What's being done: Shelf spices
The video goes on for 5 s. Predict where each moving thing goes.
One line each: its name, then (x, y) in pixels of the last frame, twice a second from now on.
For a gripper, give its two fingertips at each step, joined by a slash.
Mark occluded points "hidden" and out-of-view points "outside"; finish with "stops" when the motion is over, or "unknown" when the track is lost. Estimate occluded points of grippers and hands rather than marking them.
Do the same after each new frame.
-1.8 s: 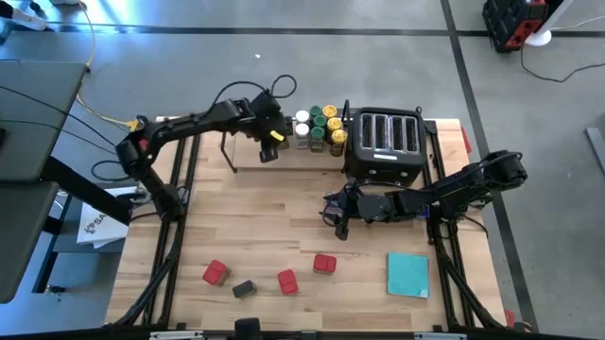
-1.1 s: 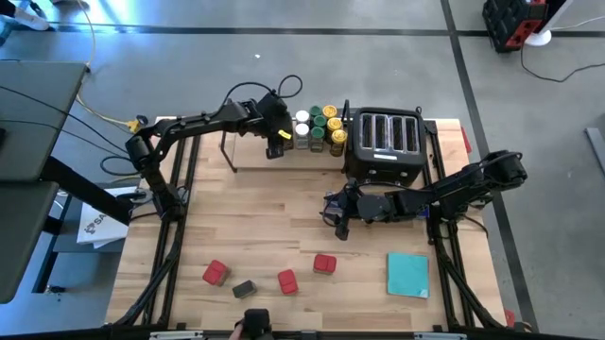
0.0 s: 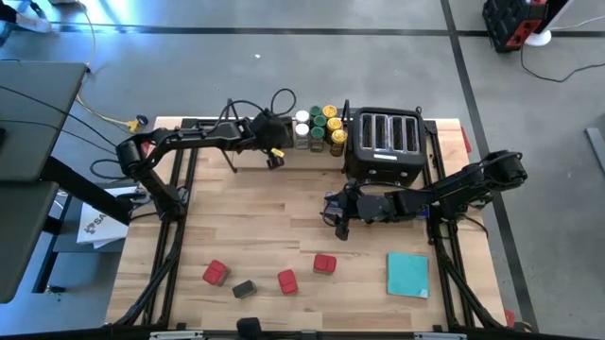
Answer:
black spice tin: (244, 289) (244, 289) (244, 289) (244, 289) (244, 289) (244, 289) (246, 287) (247, 286) (247, 284) (246, 282) (247, 277)
robot's left gripper: (283, 141)/(283, 141) (284, 137)/(284, 137) (267, 193)/(267, 193) (248, 256)/(250, 264) (242, 278)/(248, 294) (236, 265)/(240, 283) (236, 275)/(238, 294) (240, 282)/(245, 300) (243, 267)/(244, 285) (251, 244)/(249, 262) (252, 254)/(250, 273)

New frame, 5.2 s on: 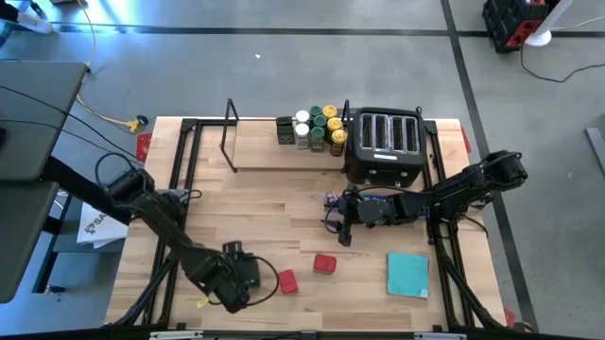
black spice tin: (248, 275) (252, 271) (256, 253) (257, 243) (259, 233) (261, 228) (263, 228) (264, 227) (264, 225) (264, 225) hidden
robot's left gripper: (247, 267)/(249, 285) (251, 264)/(252, 282) (252, 235)/(250, 251) (254, 225)/(254, 241) (241, 225)/(247, 241) (243, 219)/(250, 233) (248, 225)/(254, 240) (252, 219)/(258, 233) (258, 219)/(263, 234) (259, 222)/(264, 237) (262, 228)/(267, 243)
robot's right gripper: (320, 220)/(323, 206) (321, 220)/(323, 206) (321, 220)/(324, 206) (321, 221)/(324, 207) (294, 231)/(292, 215) (266, 231)/(264, 216) (283, 225)/(277, 209) (281, 231)/(272, 216) (278, 227)/(271, 212) (270, 226)/(265, 210) (267, 221)/(263, 204)

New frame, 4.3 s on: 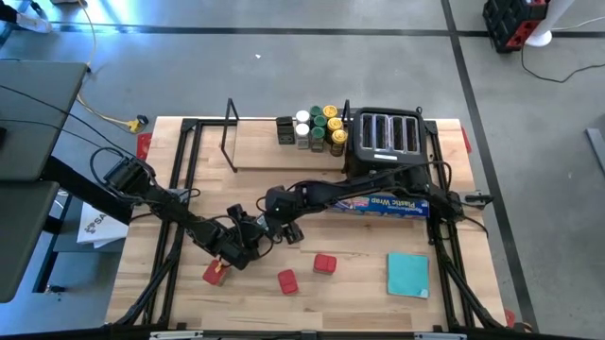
black spice tin: (264, 225) hidden hidden hidden hidden (267, 219) (272, 204) (282, 171) (285, 152) stops
robot's left gripper: (258, 220)/(263, 235) (262, 230)/(267, 245) (259, 226)/(264, 241) (261, 218)/(269, 232) (251, 212)/(258, 226) (259, 211)/(267, 224) (270, 212)/(275, 221) (290, 179)/(291, 186) (288, 145)/(290, 153) (288, 139)/(290, 151) (288, 139)/(290, 150)
robot's right gripper: (275, 227)/(269, 211) (266, 221)/(263, 204) (269, 223)/(263, 206) (278, 229)/(270, 214) (285, 229)/(279, 213) (307, 225)/(304, 208) (345, 212)/(349, 194) (361, 210)/(368, 193) (357, 214)/(364, 197) stops

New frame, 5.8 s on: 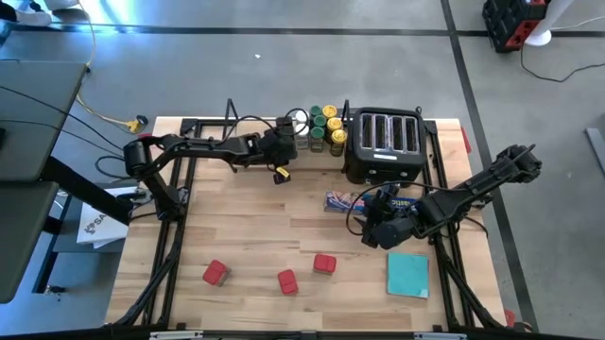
red-lidded spice tin: (216, 273) (216, 273) (216, 273) (216, 273) (216, 273) (216, 270) (216, 265) (215, 259) (214, 258) (240, 197) (251, 143)
robot's left gripper: (290, 155)/(290, 155) (289, 148)/(289, 148) (281, 163)/(281, 163) (263, 222)/(263, 222) (236, 244)/(243, 251) (208, 272)/(224, 277) (202, 270)/(219, 277) (205, 257)/(221, 264) (213, 250)/(224, 258) (244, 191)/(251, 202) (256, 133)/(258, 146)
robot's right gripper: (354, 217)/(361, 200) (354, 217)/(361, 200) (353, 217)/(361, 200) (342, 217)/(348, 198) (340, 217)/(345, 197) (339, 217)/(344, 197) (338, 217)/(343, 197) (337, 219)/(342, 200) (335, 222)/(339, 203) (332, 222)/(336, 203) (330, 222)/(334, 202)

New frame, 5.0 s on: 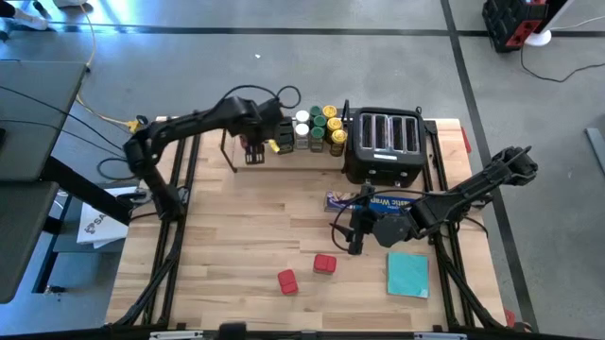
red-lidded spice tin: (251, 143) (259, 135) (266, 129) stops
red-lidded spice tin: (324, 264) (324, 264) (324, 264) (324, 264) (324, 264) (324, 264) (315, 255) (302, 235) stops
robot's left gripper: (256, 133)/(258, 146) (261, 124)/(260, 137) (273, 113)/(271, 128) (266, 106)/(269, 123) (260, 145)/(269, 162) (277, 182)/(287, 197) (291, 206)/(298, 225) (289, 220)/(293, 239) (299, 226)/(302, 245) (301, 219)/(303, 236) (299, 217)/(301, 235)
robot's right gripper: (330, 222)/(334, 202) (328, 219)/(334, 199) (328, 218)/(333, 198) (328, 218)/(334, 198) (334, 262)/(331, 241) (326, 268)/(324, 248) (320, 263)/(318, 244) (302, 226)/(301, 208) (332, 226)/(334, 206) (336, 225)/(340, 206) (335, 223)/(340, 203)

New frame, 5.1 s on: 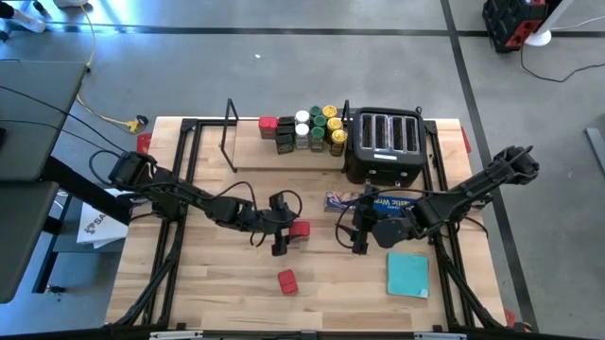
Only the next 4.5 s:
red-lidded spice tin: (300, 231) (300, 231) (300, 231) (299, 231) (277, 200) (262, 157) (265, 148) stops
robot's left gripper: (299, 218)/(301, 235) (300, 221)/(301, 238) (303, 220)/(304, 238) (303, 224)/(304, 237) (283, 199)/(285, 213) (265, 149)/(267, 162) (267, 139)/(269, 152) (266, 136)/(268, 152) (261, 145)/(264, 158) (263, 155)/(264, 155)

